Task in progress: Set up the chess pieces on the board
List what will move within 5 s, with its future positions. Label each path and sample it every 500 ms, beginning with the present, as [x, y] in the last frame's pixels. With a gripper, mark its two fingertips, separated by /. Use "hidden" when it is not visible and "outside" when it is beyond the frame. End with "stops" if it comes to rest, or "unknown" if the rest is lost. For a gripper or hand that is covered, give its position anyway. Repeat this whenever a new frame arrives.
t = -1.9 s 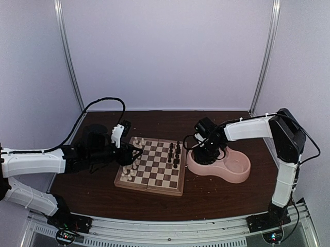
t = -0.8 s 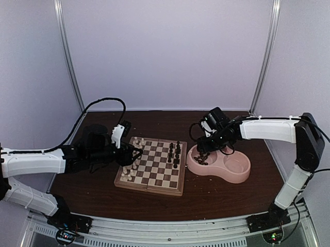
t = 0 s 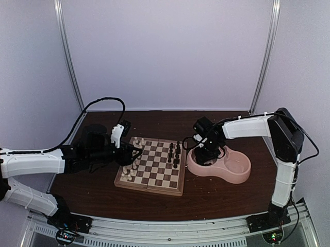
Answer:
dark chess piece: hidden hidden [203, 153] [199, 152] [187, 152] [178, 157] hidden hidden hidden hidden hidden
right gripper: [199, 164]/[203, 165] [201, 157]/[204, 158] [202, 152]/[205, 154] [198, 150]/[200, 152] [186, 151]/[188, 153] [176, 159]/[177, 161] [165, 170]/[167, 172] [158, 175]/[161, 177] [156, 177]/[159, 179] [156, 180]/[159, 182] [158, 180]/[162, 182]

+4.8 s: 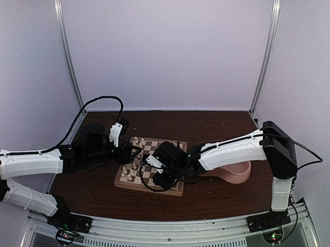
left gripper: [142, 148]/[141, 151] [141, 148]/[140, 151] [140, 147]/[140, 150] [142, 147]/[141, 151] [151, 152]/[151, 155] [155, 154]/[154, 157] [156, 156]/[156, 158] stops
right gripper: [156, 182]/[159, 184] [163, 176]/[166, 178] [170, 169]/[173, 172] [183, 165]/[186, 168] [183, 162]/[184, 165] [181, 161]/[182, 163] [180, 160]/[181, 162] [179, 161]/[180, 163] [177, 163]/[178, 166] [179, 165]/[180, 168] [180, 167]/[181, 170]

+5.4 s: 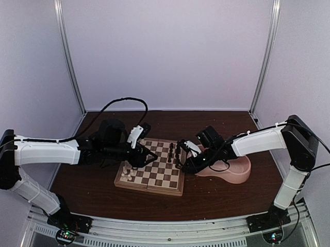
dark chess piece: [179, 167] [179, 168] [178, 168] [178, 167] [177, 167] [177, 167] [177, 167] [176, 167] [175, 166] [173, 165] [169, 170]
left gripper: [158, 156]/[157, 158] [166, 159]/[165, 162] [173, 160]/[172, 163] [178, 165]/[177, 167] [180, 163]/[179, 165] [181, 162]/[179, 164] [181, 162]/[179, 165] [179, 162]/[178, 165] [172, 158]/[172, 164] [164, 154]/[167, 163] [164, 159]/[165, 170]
right gripper: [181, 168]/[182, 171] [181, 169]/[182, 172] [180, 169]/[182, 171] [180, 169]/[181, 171] [179, 168]/[180, 171] [179, 168]/[180, 171] [178, 168]/[179, 171] [178, 169]/[179, 171] [177, 167]/[178, 170] [175, 166]/[176, 168] [172, 171]/[173, 173]

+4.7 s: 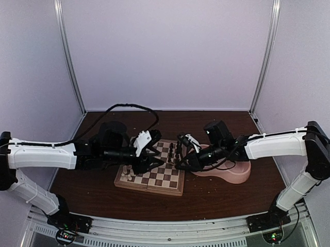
dark chess piece: [172, 164] [167, 175] [166, 176] [168, 174] [171, 170] [171, 163] [170, 163] [171, 164] hidden hidden hidden
left gripper: [160, 152]/[164, 163] [166, 164]/[167, 177] [168, 170]/[168, 178] [168, 170]/[168, 176] [170, 167]/[170, 173] [171, 161]/[172, 166] [171, 160]/[171, 166] [166, 157]/[169, 170] [153, 150]/[154, 157] [143, 145]/[143, 147] [143, 146]/[142, 148]
right gripper: [175, 165]/[176, 168] [169, 176]/[170, 178] [168, 177]/[169, 179] [170, 175]/[171, 178] [174, 172]/[175, 175] [174, 162]/[175, 166] [173, 162]/[174, 165] [174, 163]/[175, 166] [174, 168]/[176, 171] [174, 172]/[177, 174] [174, 171]/[177, 173]

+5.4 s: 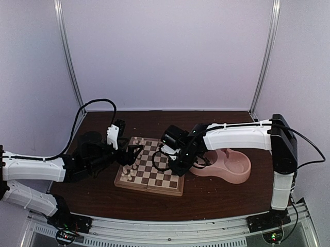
left gripper: [143, 146]/[142, 149] [143, 147]/[143, 149] [144, 146]/[143, 149] [145, 147]/[145, 150] stops
right gripper: [173, 172]/[177, 173] [172, 172]/[177, 173] [172, 173]/[177, 174] [188, 157]/[193, 160] [197, 151]/[201, 153] [198, 154]/[203, 156] [199, 158]/[204, 160] [199, 158]/[205, 160] [198, 157]/[203, 158] [195, 164]/[202, 165] [198, 162]/[204, 163]

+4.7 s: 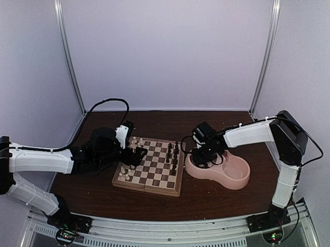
left gripper: [147, 149]/[147, 152] [147, 149]/[147, 152] [147, 148]/[147, 152] [147, 149]/[147, 152] [147, 149]/[147, 152] [146, 147]/[146, 150] [146, 147]/[146, 150] [146, 147]/[146, 150] [146, 146]/[145, 149] [144, 144]/[143, 148] [142, 143]/[142, 146]
right gripper: [196, 164]/[202, 165] [199, 161]/[205, 162] [200, 160]/[205, 162] [199, 163]/[204, 165] [200, 165]/[205, 167] [203, 168]/[209, 169] [199, 167]/[205, 168] [199, 162]/[204, 163] [199, 158]/[203, 159] [185, 163]/[188, 165] [173, 168]/[176, 170]

